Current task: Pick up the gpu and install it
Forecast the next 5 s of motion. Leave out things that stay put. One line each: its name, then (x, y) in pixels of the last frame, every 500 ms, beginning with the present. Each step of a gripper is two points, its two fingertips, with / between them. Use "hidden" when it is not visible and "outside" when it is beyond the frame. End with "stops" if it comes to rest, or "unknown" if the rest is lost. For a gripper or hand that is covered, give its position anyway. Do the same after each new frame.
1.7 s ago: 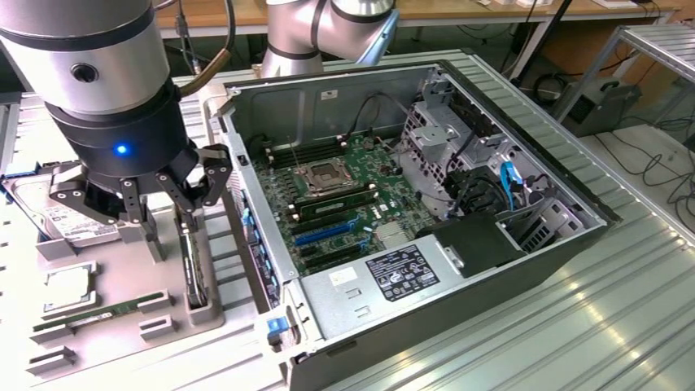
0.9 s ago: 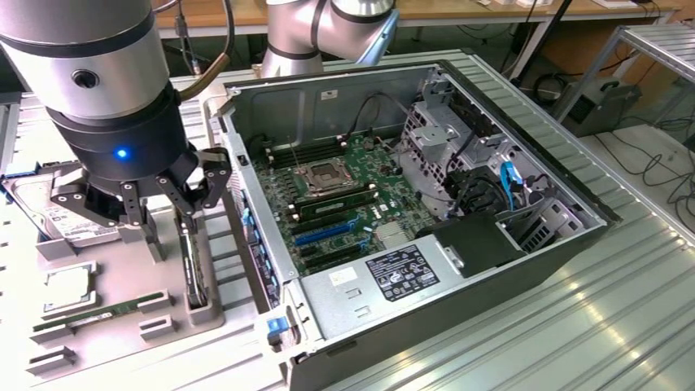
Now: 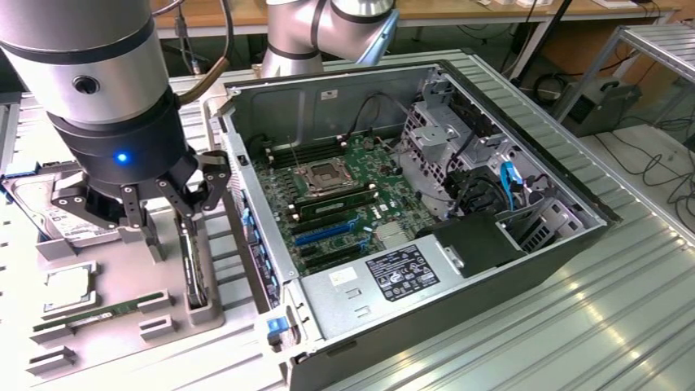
gripper: (192, 231)/(156, 239) (191, 233)/(156, 241) (191, 234)/(156, 242) (191, 236)/(156, 243) (190, 237)/(155, 245) (189, 239)/(155, 246) (188, 240)/(154, 248) (188, 241)/(153, 249) stops

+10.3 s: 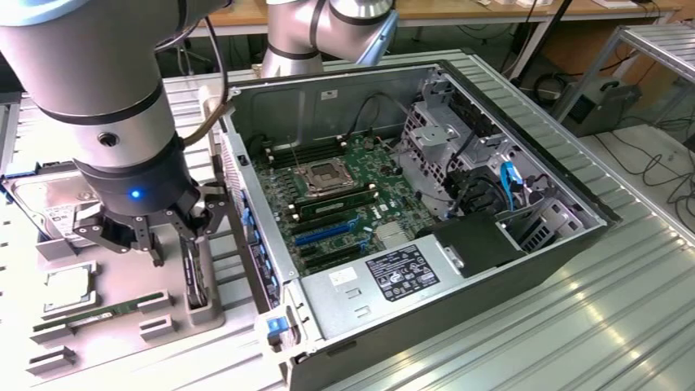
gripper: (195, 253)/(163, 260) (199, 253)/(168, 260) (201, 252)/(171, 259) (203, 251)/(173, 258) (203, 249)/(174, 256) (203, 248)/(175, 255) (203, 249)/(175, 255) (203, 247)/(175, 254) (201, 248)/(177, 253) (196, 249)/(183, 252) (196, 249)/(183, 252)

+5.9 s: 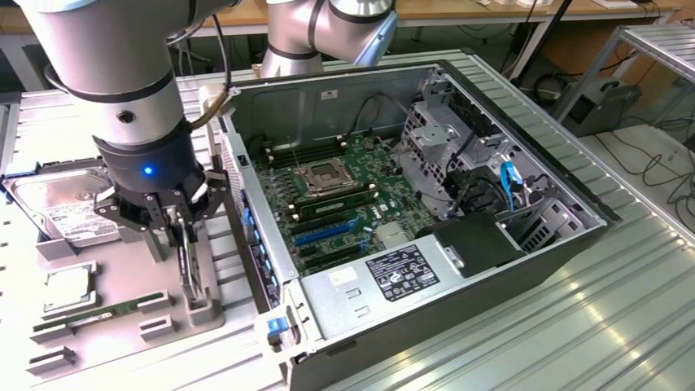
graphics card: (188, 253) (187, 251) (186, 248) (185, 246) (185, 245) (185, 244) (184, 242) stops
gripper: (193, 240)/(179, 243) (191, 233)/(177, 236) (191, 232)/(176, 235) (190, 231)/(176, 234) (190, 229)/(175, 233) (189, 228)/(175, 231) (189, 226)/(174, 229) stops

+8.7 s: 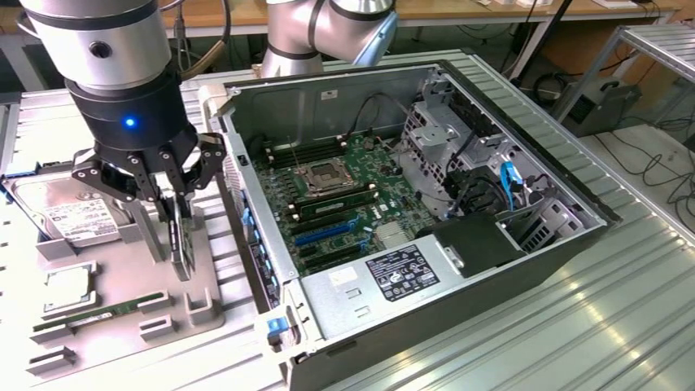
gripper: (185, 213)/(169, 216) (184, 212)/(169, 215) (184, 211)/(168, 214) (184, 210)/(168, 213) (183, 208)/(168, 211) (183, 207)/(167, 210) (182, 206)/(167, 209) (182, 204)/(166, 207) stops

